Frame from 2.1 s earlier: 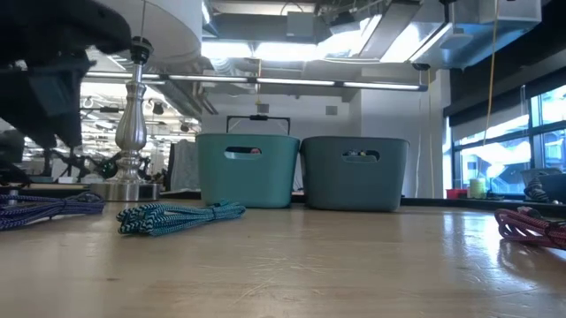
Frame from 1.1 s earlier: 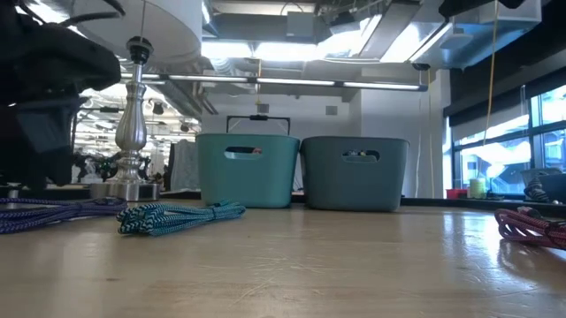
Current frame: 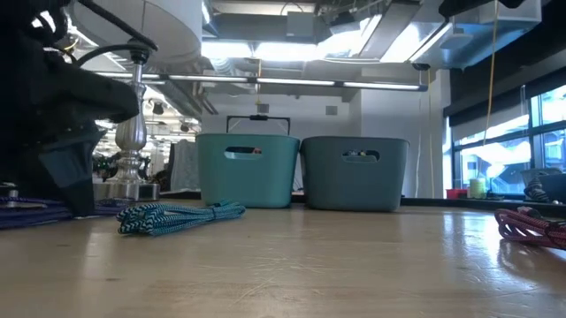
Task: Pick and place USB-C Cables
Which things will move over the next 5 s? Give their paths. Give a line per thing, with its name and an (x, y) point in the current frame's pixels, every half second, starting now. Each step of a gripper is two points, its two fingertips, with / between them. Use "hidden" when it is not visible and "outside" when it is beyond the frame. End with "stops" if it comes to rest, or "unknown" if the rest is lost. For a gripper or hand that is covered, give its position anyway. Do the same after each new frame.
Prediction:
purple braided cable: (56, 213) (150, 64) hidden hidden hidden hidden (270, 100) hidden hidden hidden hidden
robot's left gripper: (77, 220)/(89, 219) (177, 69)/(178, 68) outside outside outside (294, 69)/(294, 68) (270, 108)/(271, 107) (257, 159)/(258, 158) (263, 169)/(268, 168) (283, 146)/(291, 144) (354, 64)/(359, 52)
robot's right gripper: outside/(449, 12) outside/(442, 13) outside/(434, 1) outside outside outside outside outside outside outside outside

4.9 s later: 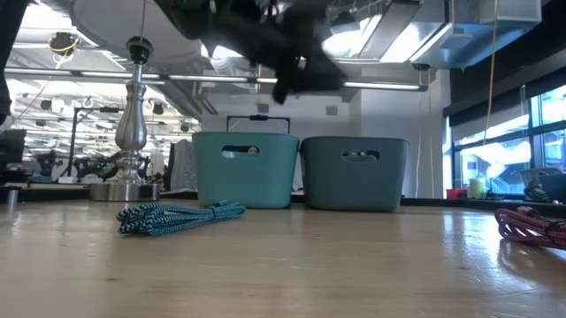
teal braided cable: (180, 218) (180, 218) (180, 218) (180, 218) (172, 217) (176, 213) (229, 104) (281, 67) (264, 134) hidden hidden
robot's left gripper: (341, 86)/(347, 78) outside (179, 111)/(184, 94) (187, 171)/(202, 166) (187, 204)/(207, 203) (194, 228)/(198, 229) (249, 100)/(251, 99) (289, 67)/(291, 66) (266, 131)/(268, 131) (260, 176)/(261, 175) (258, 181)/(260, 181)

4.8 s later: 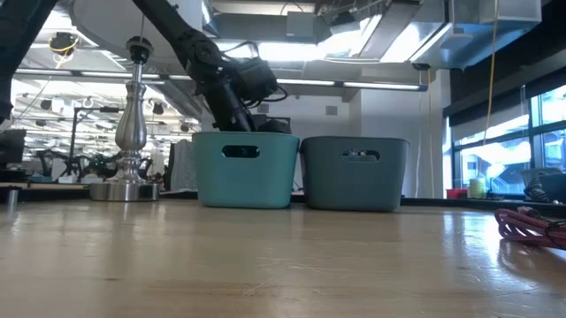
robot's left gripper: (258, 181)/(260, 181) (255, 181)/(266, 180) (283, 134)/(295, 128) (350, 51)/(359, 27) (358, 16)/outside outside outside outside outside outside outside
robot's right gripper: outside outside outside outside outside outside (499, 194)/(534, 210) (488, 195)/(533, 213) (513, 196)/(564, 215) (550, 231)/outside outside

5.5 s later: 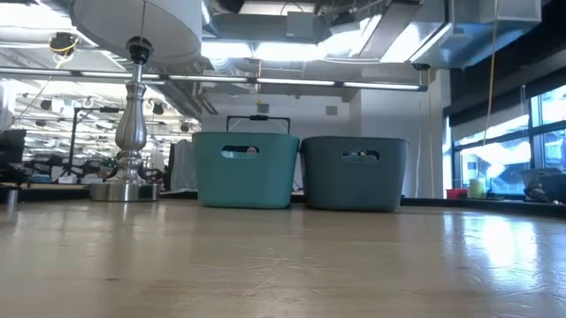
red braided cable: hidden hidden hidden hidden hidden hidden hidden hidden (296, 84) (268, 108) (241, 133)
teal plastic bin: (245, 170) (245, 170) (245, 170) (245, 170) (245, 170) (245, 170) (241, 170) (234, 170) (227, 170) stops
robot's left gripper: outside outside outside outside outside outside outside (335, 31)/(336, 30) (292, 97)/(294, 97) (274, 81)/(275, 81) (254, 144)/(256, 145)

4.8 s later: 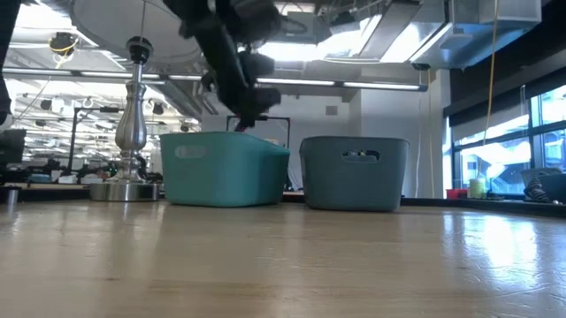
red braided cable: (241, 133) hidden (267, 135) hidden hidden hidden hidden hidden hidden hidden hidden
teal plastic bin: (225, 170) (232, 170) (232, 170) (231, 170) (231, 170) (234, 170) (234, 170) (234, 170) (234, 170) (237, 170) (245, 170)
robot's left gripper: (249, 122)/(251, 123) (279, 138)/(281, 138) (265, 152)/(266, 152) (257, 163)/(259, 163) (261, 158)/(273, 159) (261, 93)/(272, 93) (146, 87)/(140, 94) (104, 144)/(95, 157) (146, 152)/(146, 153) (172, 156)/(172, 156) (189, 156)/(189, 157)

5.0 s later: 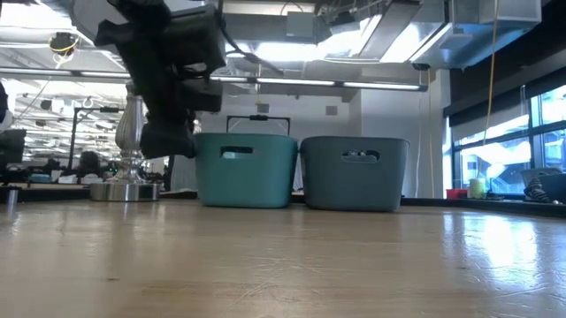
robot's left gripper: (191, 156)/(191, 156) (186, 125)/(186, 125) outside outside outside outside (118, 40)/(118, 40) (191, 83)/(191, 83) (184, 126)/(184, 126) (194, 140)/(194, 140) (152, 176)/(152, 176)
robot's right gripper: outside outside outside outside outside outside (532, 0)/(531, 0) (440, 44)/(440, 44) (443, 89)/(443, 89) (441, 92)/(441, 92) (452, 96)/(452, 96)

